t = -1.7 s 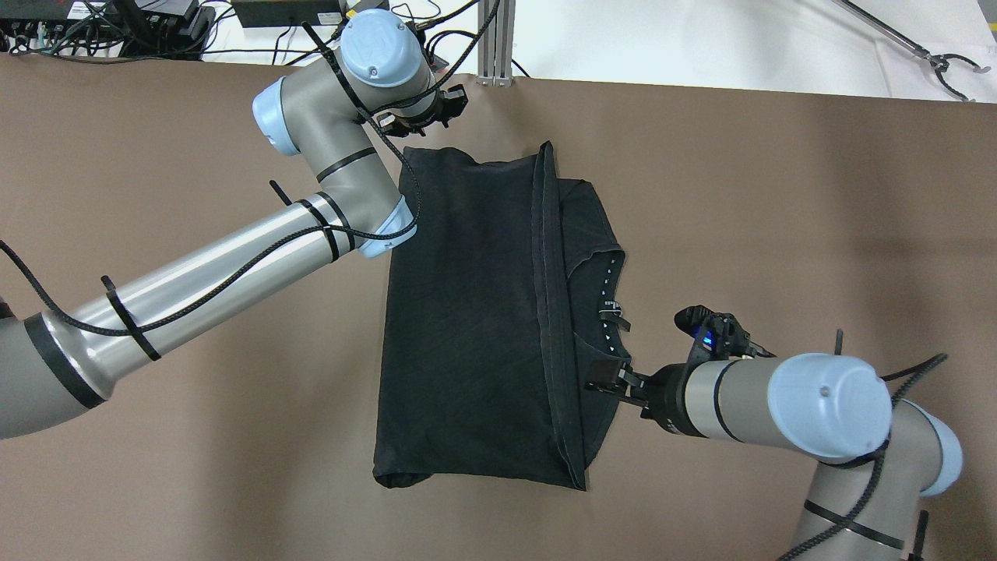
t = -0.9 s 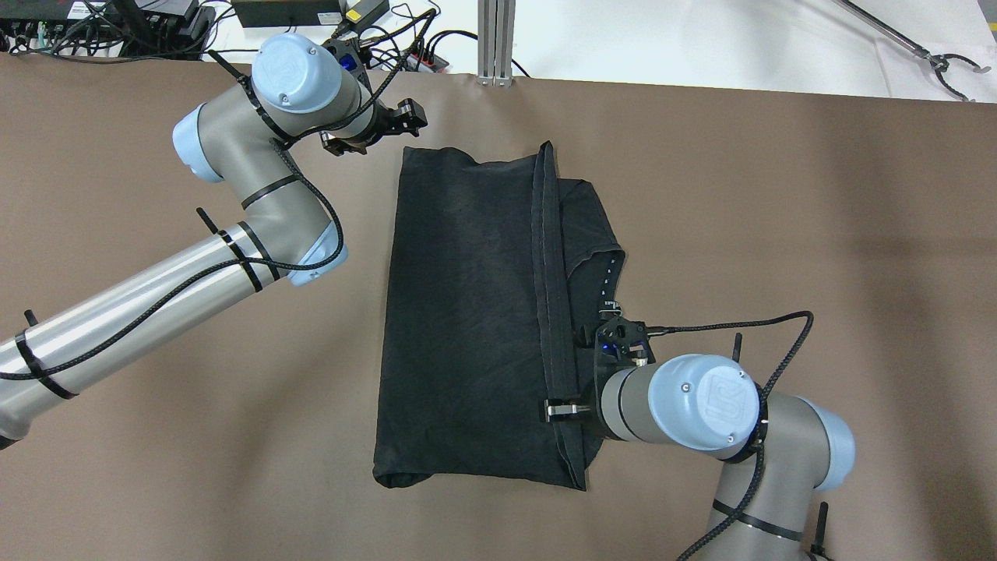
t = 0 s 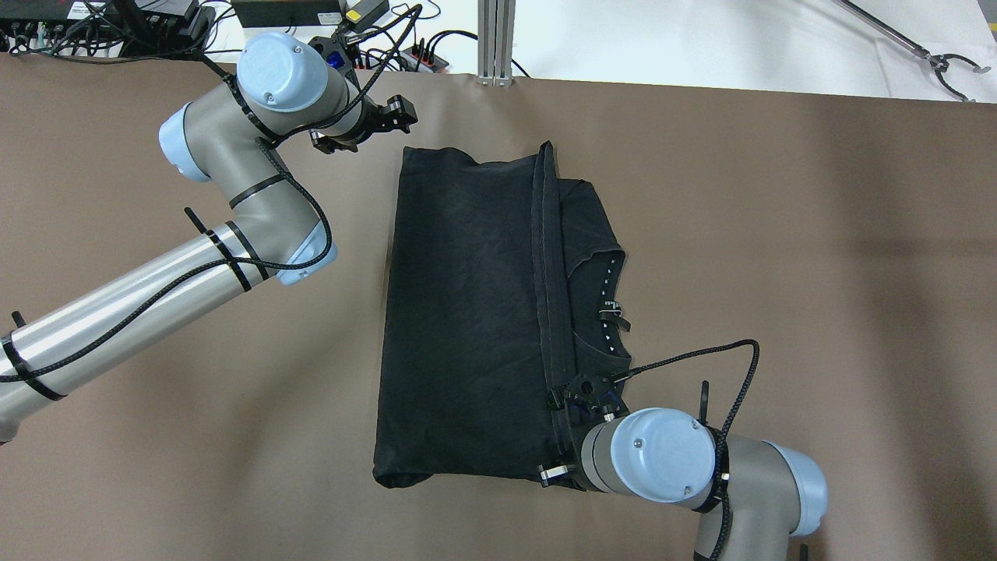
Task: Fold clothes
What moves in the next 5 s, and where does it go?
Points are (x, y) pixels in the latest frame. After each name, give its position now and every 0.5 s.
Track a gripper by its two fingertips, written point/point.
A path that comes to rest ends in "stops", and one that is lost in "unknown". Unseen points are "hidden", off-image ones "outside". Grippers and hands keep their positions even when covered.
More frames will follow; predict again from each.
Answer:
black T-shirt: (492, 316) (492, 316) (492, 316) (500, 330) (509, 346) (514, 354) stops
robot's left gripper: (357, 147)/(405, 130) (354, 149)/(402, 133) (348, 153)/(395, 137) (346, 155)/(393, 138) (346, 153)/(394, 135) (346, 153)/(394, 135) (345, 153)/(393, 136) (343, 157)/(390, 139) stops
robot's right gripper: (559, 469)/(576, 463) (556, 474)/(577, 467) (575, 458)/(575, 458) (623, 472)/(623, 472) (622, 517)/(622, 517) (600, 483)/(643, 474) (573, 420)/(628, 406) (565, 413)/(618, 398) (582, 406)/(633, 389) (623, 396)/(674, 374) (621, 372)/(671, 349)

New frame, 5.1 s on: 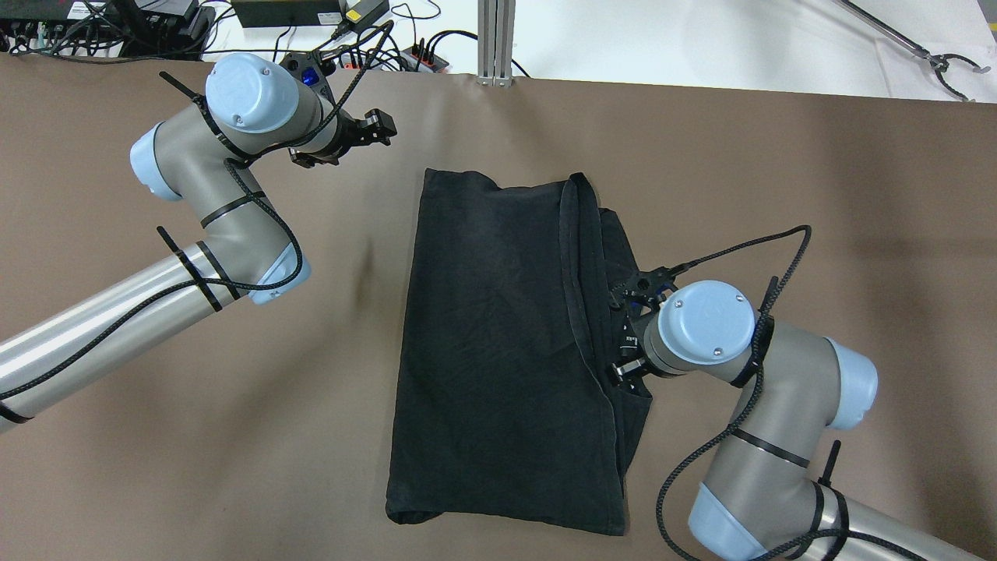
robot's left gripper: (338, 159)/(386, 141) (320, 168)/(369, 150) (316, 170)/(364, 152) stops
robot's right gripper: (607, 365)/(658, 342) (571, 344)/(622, 328) (562, 331)/(611, 315) (595, 315)/(642, 295) (630, 306)/(676, 285) (582, 273)/(631, 256) (568, 260)/(615, 245) (611, 245)/(656, 227) (610, 241)/(659, 229) (572, 289)/(625, 307) (560, 382)/(608, 418)

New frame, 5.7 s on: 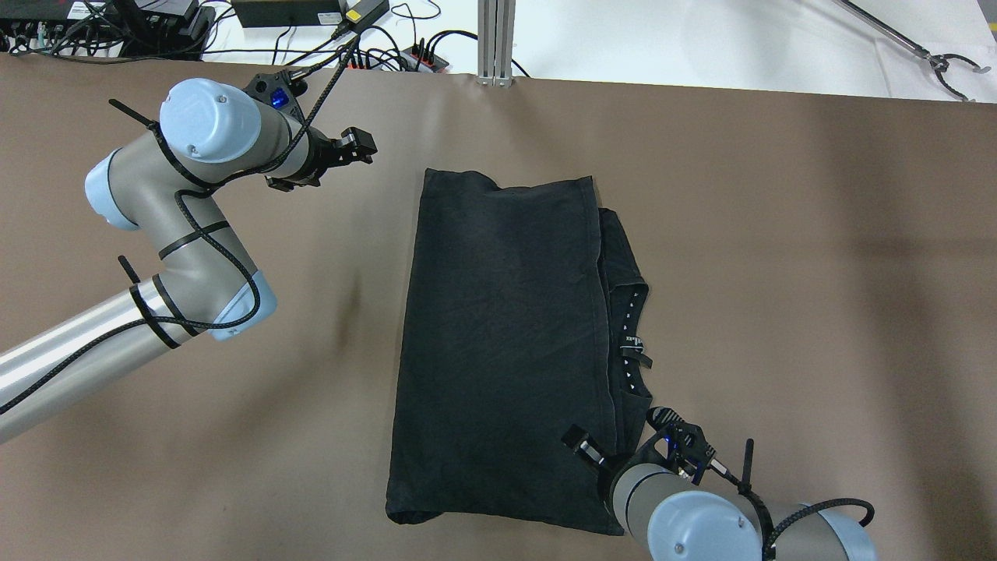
robot's left gripper: (320, 180)/(368, 159) (323, 180)/(371, 159) (334, 186)/(381, 164) (334, 189)/(381, 166) (332, 189)/(380, 166) (333, 191)/(380, 168) (337, 192)/(384, 168) (352, 294)/(394, 258) (358, 451)/(401, 414) (364, 502)/(399, 470) (376, 515)/(401, 491)
robot's right gripper: (576, 451)/(620, 493) (573, 477)/(616, 517) (575, 487)/(614, 522) (579, 492)/(608, 518) (588, 496)/(600, 508) (586, 491)/(590, 496) stops

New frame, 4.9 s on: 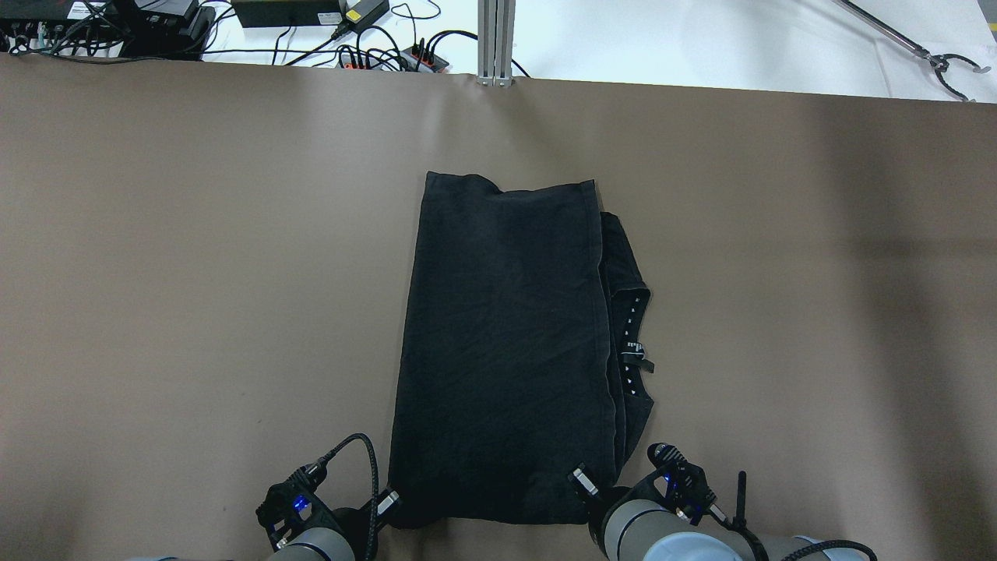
black T-shirt: (514, 354) (514, 354) (514, 354) (514, 354) (514, 354) (518, 318) (520, 282) (522, 271) stops
robot's left gripper: (375, 510)/(401, 485) (380, 524)/(402, 503) (386, 517)/(394, 510) (393, 510)/(394, 509) (399, 512)/(400, 511) (392, 404)/(393, 403) (401, 266)/(402, 265) (420, 194)/(423, 192) (398, 184)/(433, 156) (355, 155)/(399, 129) (168, 121)/(228, 122)
robot's right gripper: (586, 493)/(589, 498) (586, 493)/(590, 498) (585, 492)/(590, 497) (585, 490)/(589, 495) (585, 471)/(589, 476) (585, 340)/(588, 346) (578, 254)/(581, 259) (570, 191)/(579, 200) (576, 146)/(616, 175) (644, 145)/(690, 165) (818, 153)/(873, 141)

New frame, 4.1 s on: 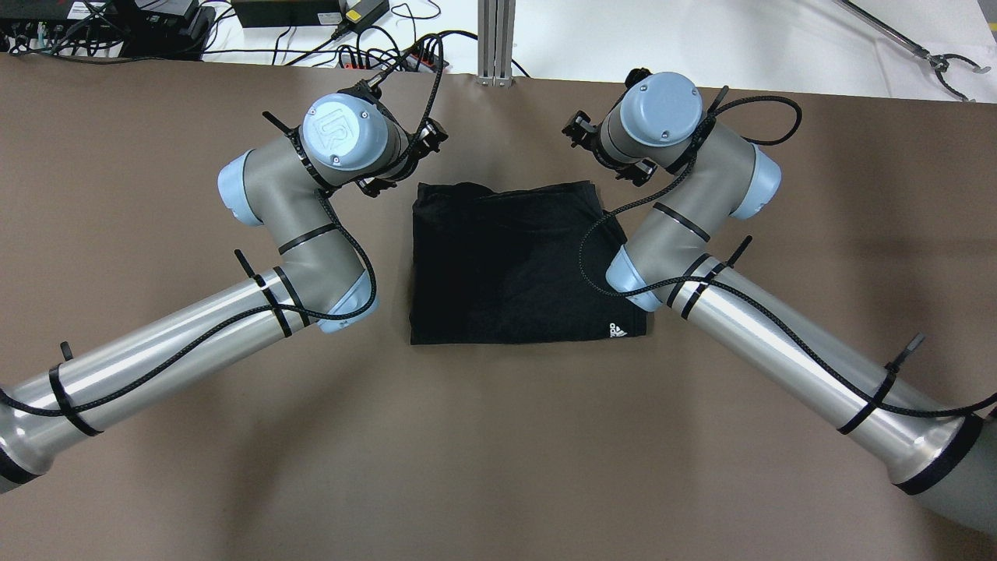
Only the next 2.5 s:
robot's left gripper: (394, 180)/(433, 148) (312, 143)/(361, 124) (102, 117)/(164, 126) outside outside unknown
robot's right gripper: (585, 142)/(627, 171) (687, 153)/(736, 165) (873, 150)/(929, 130) outside outside unknown

